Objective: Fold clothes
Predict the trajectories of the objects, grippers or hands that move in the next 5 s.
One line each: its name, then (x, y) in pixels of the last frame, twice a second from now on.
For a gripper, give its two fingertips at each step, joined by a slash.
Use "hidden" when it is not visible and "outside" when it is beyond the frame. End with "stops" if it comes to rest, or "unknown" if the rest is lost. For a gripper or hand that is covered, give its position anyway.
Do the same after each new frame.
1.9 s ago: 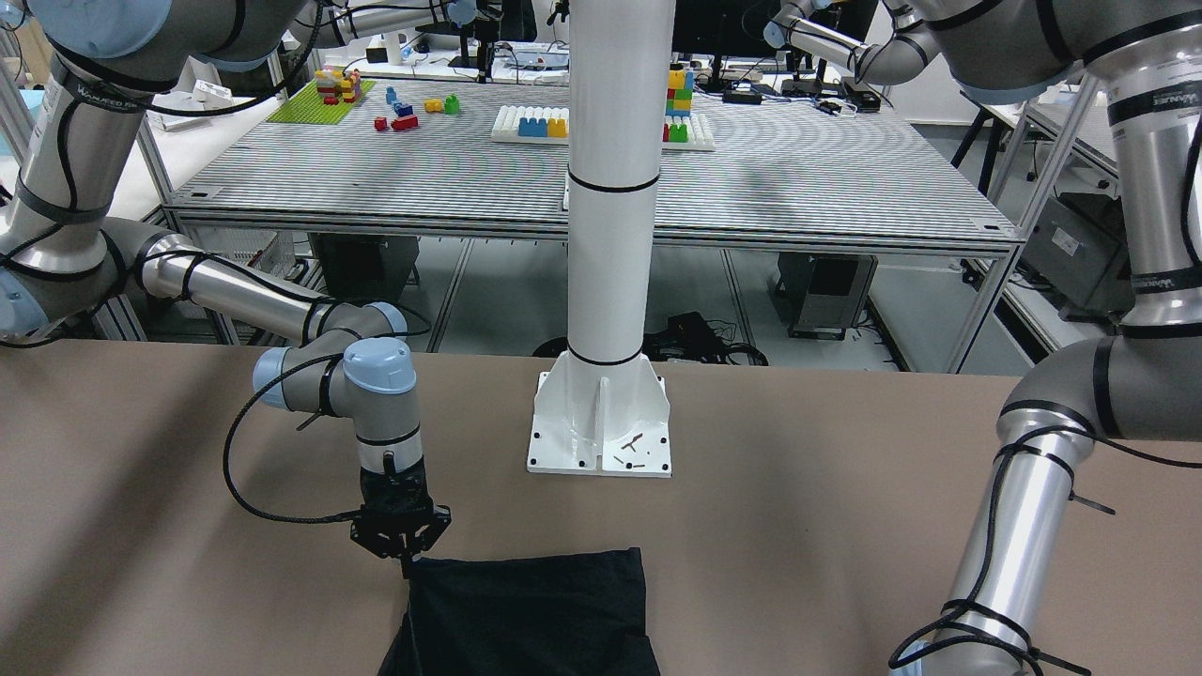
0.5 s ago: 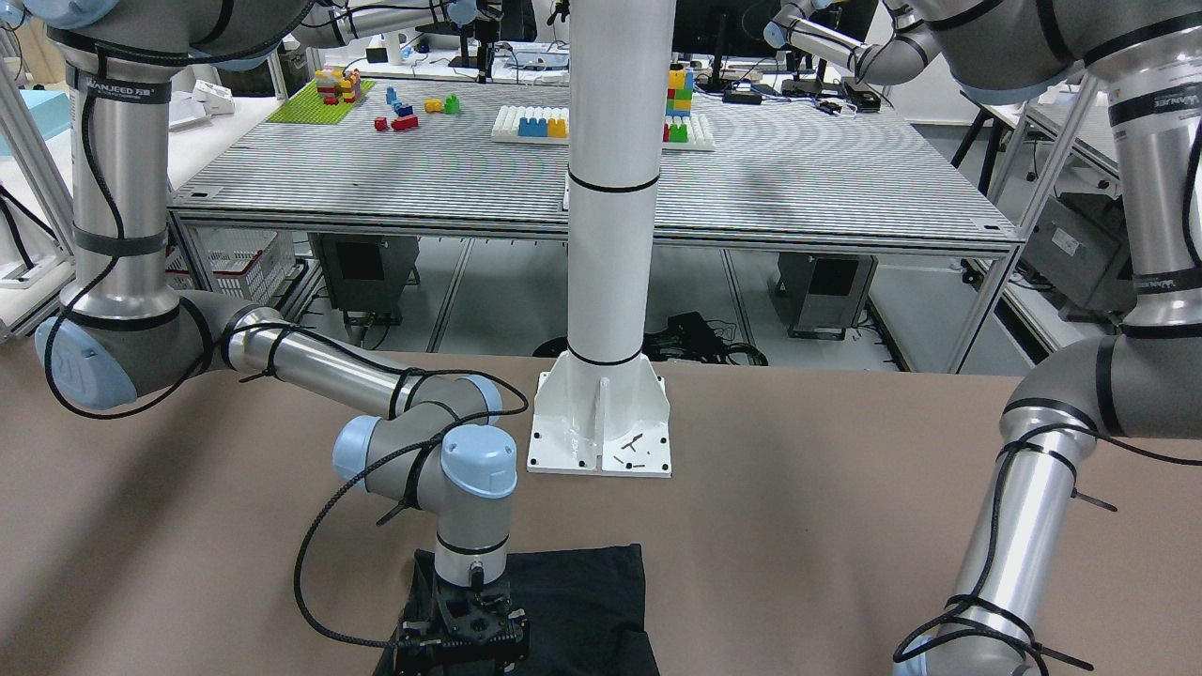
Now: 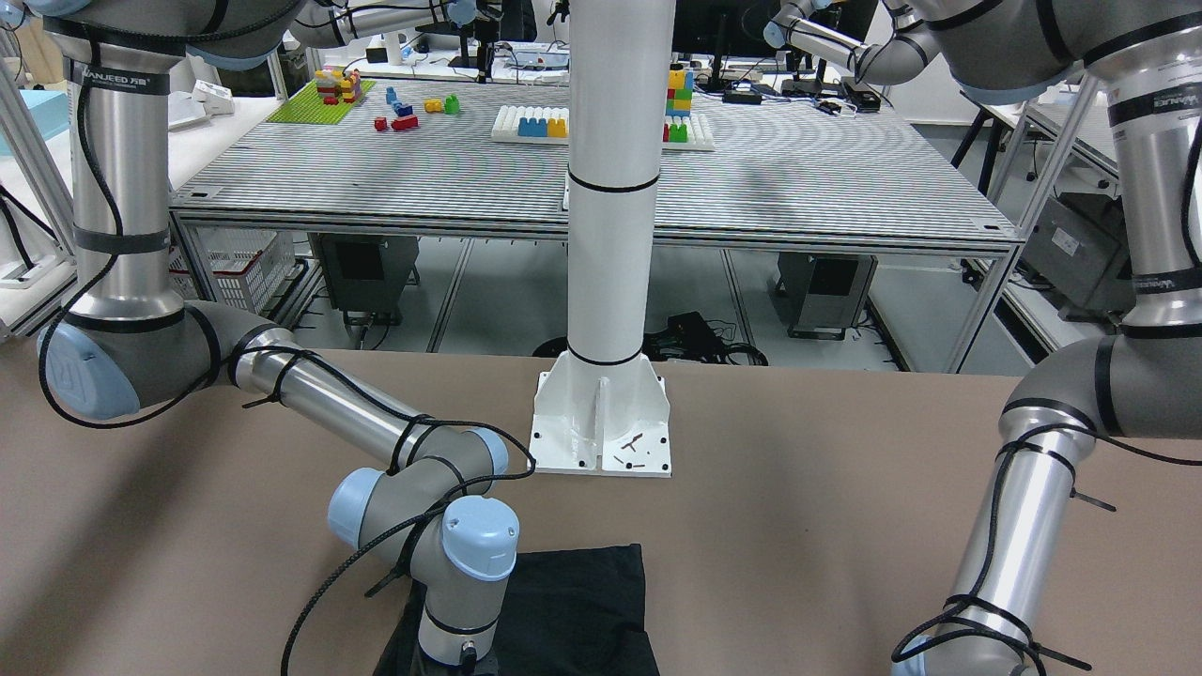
black garment: (526, 620) (526, 620) (526, 620) (526, 620) (526, 620) (526, 620) (528, 618) (532, 616) (535, 613) (542, 609) (552, 603)
left gripper: outside outside outside outside outside outside outside outside outside (374, 652)/(424, 647) (394, 606)/(448, 602)
right gripper: outside outside outside outside outside (627, 552)/(665, 565) (628, 547)/(660, 559) (629, 539)/(652, 547) (630, 530)/(643, 536) (637, 518)/(644, 522) (648, 503)/(655, 507)

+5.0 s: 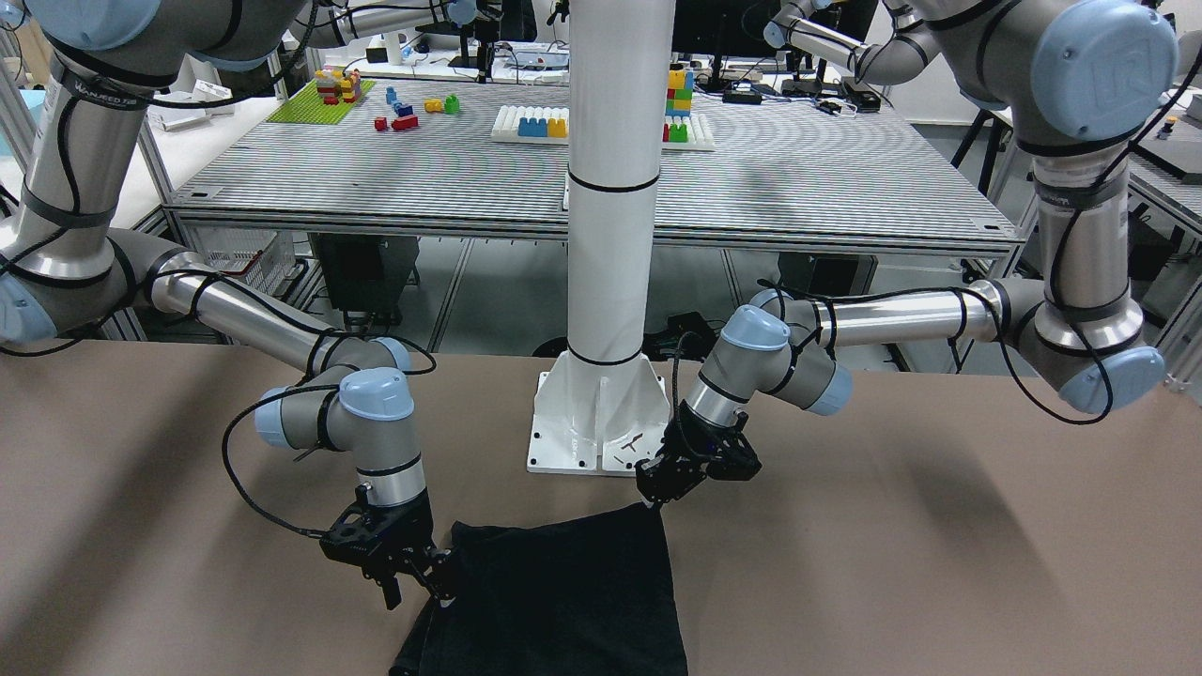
black garment: (552, 603) (552, 603) (552, 603) (553, 602) (555, 593) (557, 575) (562, 576) (570, 593) (539, 640) hidden hidden
left gripper: (393, 607)/(447, 603) (416, 594)/(462, 589) (439, 581)/(475, 576) (451, 572)/(470, 568) (460, 549)/(469, 545) (462, 507)/(472, 503) (468, 506)/(478, 502) (476, 539)/(486, 535) (468, 633)/(477, 629) outside outside
right gripper: (648, 503)/(655, 507) (648, 503)/(655, 507) (648, 503)/(655, 507) (648, 503)/(655, 507) (649, 489)/(657, 493) (652, 458)/(660, 461) (665, 476)/(673, 479) (687, 536)/(696, 538) (699, 665)/(708, 668) outside outside

